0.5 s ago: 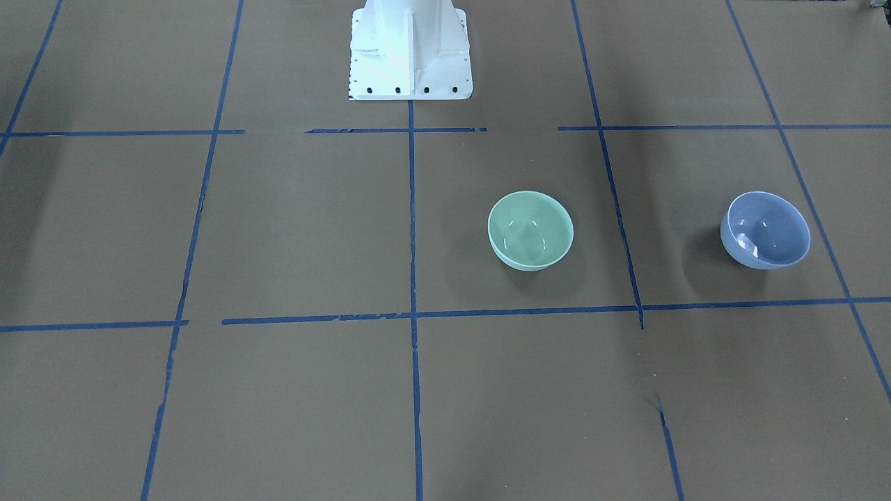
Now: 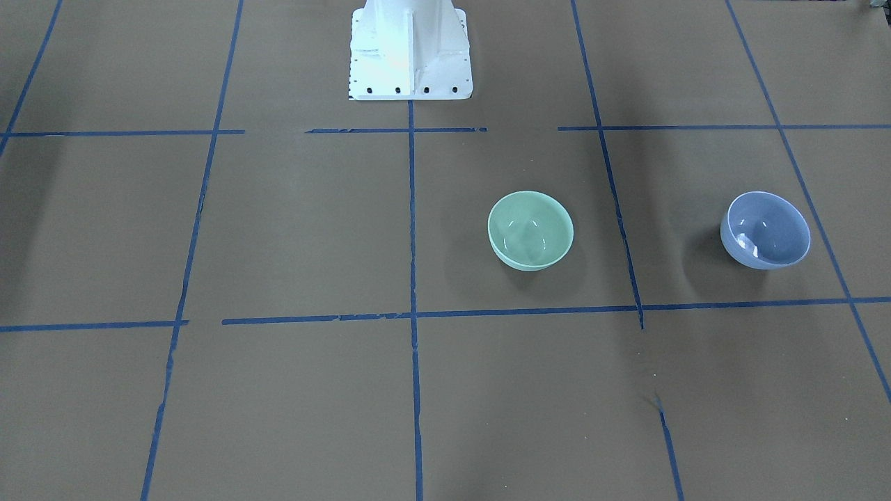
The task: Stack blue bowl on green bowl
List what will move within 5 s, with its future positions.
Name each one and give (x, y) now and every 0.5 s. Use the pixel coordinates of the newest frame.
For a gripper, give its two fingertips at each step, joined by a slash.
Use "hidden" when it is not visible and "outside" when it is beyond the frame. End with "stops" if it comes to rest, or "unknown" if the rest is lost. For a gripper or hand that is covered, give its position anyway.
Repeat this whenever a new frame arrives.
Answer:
blue bowl: (764, 230) (764, 230) (764, 230) (764, 230) (764, 230) (736, 222) (691, 210) (646, 197) (562, 207) (538, 215) (532, 220)
robot's left gripper: outside outside (883, 205)/(835, 201) (839, 222)/(795, 223) (810, 226)/(791, 227) (797, 224)/(796, 224) (786, 196)/(784, 196) (696, 186)/(694, 186) (590, 193)/(589, 194) (572, 198)/(571, 199) (565, 208)/(564, 208)

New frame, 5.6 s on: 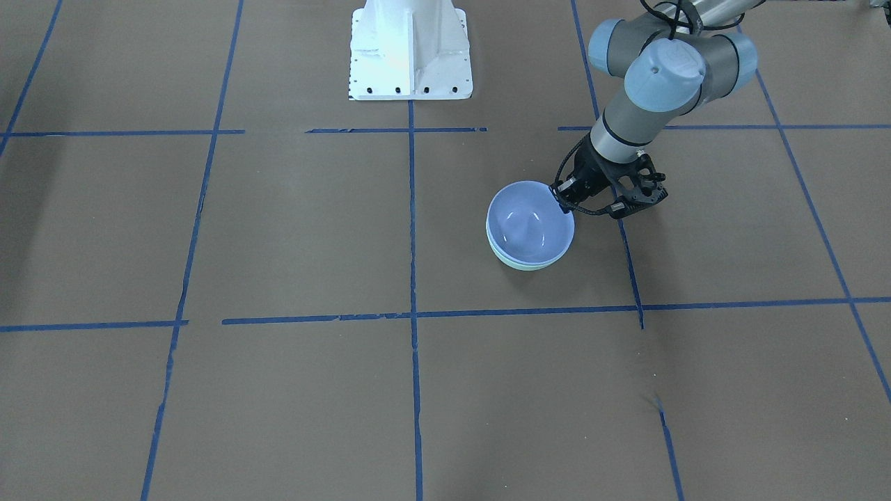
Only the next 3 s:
robot's left gripper: (566, 209)/(564, 210) (582, 205)/(560, 213) (694, 200)/(648, 207) (872, 189)/(816, 183) outside outside outside

